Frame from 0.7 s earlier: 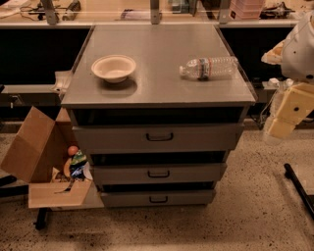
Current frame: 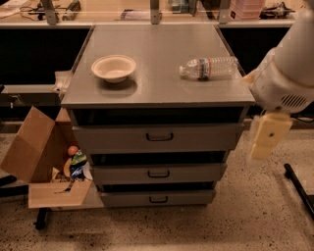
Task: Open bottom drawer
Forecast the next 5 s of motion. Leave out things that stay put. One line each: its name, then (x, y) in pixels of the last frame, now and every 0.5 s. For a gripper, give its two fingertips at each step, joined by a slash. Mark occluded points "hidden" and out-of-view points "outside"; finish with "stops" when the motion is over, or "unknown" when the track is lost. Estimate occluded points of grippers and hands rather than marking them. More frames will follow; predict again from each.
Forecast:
robot gripper with yellow fingers: (240, 81)/(254, 163) (215, 121)/(231, 197) (206, 135)/(222, 208) (201, 148)/(215, 217) (194, 164)/(205, 227) (186, 178)/(197, 236) (183, 187)/(193, 241) (182, 190)/(192, 242) (183, 192)/(193, 242) (184, 195)/(194, 242) (185, 198)/(192, 243)

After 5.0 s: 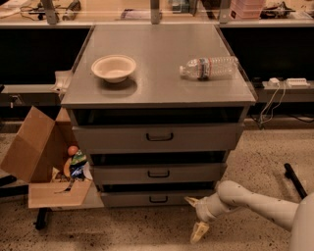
grey drawer with black handle: (158, 196) (158, 196) (158, 196) (158, 196) (158, 196) (158, 196) (158, 199) (158, 202) (159, 207) stops
robot gripper with yellow fingers: (185, 198)/(192, 243) (186, 198)/(192, 241) (186, 195)/(192, 236) (184, 191)/(192, 230) (183, 187)/(190, 226) (182, 187)/(187, 221) (181, 192)/(184, 217) (181, 200)/(182, 215) (183, 213)/(184, 221) (181, 194)/(189, 234) (181, 202)/(189, 239)

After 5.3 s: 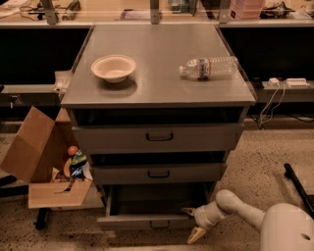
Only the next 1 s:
grey drawer with black handle: (159, 207) (159, 211) (159, 215)
robot gripper with yellow fingers: (182, 209)/(188, 243) (182, 219)/(185, 237) (182, 226)/(184, 238)

